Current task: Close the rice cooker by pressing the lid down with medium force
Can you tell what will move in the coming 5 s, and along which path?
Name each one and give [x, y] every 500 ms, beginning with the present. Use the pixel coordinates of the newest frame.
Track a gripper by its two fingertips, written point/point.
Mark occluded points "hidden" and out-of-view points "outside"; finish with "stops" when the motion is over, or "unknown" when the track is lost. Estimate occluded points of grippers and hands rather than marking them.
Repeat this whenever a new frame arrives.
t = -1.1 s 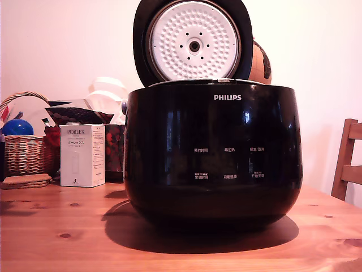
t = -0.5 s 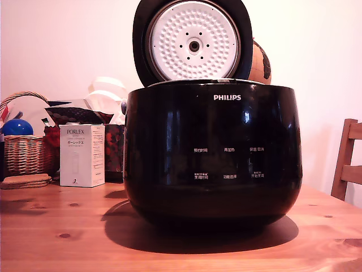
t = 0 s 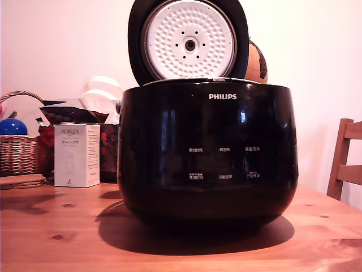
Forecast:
black rice cooker lid: [188, 40] [186, 39] [187, 40] [190, 39] [195, 39] [199, 40] [202, 42] [205, 45] [207, 47] [209, 49] [210, 60]
black robot gripper: outside outside [152, 16]/[148, 14] [163, 35]/[160, 33] [171, 50]/[168, 48] [184, 34]/[180, 32] [197, 15]/[194, 13] [206, 13]/[203, 11] [209, 14]/[206, 12] [208, 18]/[204, 16] [227, 36]/[221, 35]

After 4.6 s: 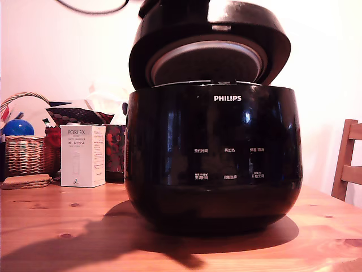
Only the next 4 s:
black rice cooker lid: [210, 50] [211, 62] [211, 67] [211, 68] [211, 69] stops
black robot gripper: [208, 19]/[204, 17] [232, 40]/[225, 39] [248, 46]/[243, 46] [249, 44]/[245, 45] [247, 46]/[243, 47] [249, 49]/[245, 50] [254, 49]/[250, 50] [259, 32]/[255, 34] [199, 15]/[195, 17]

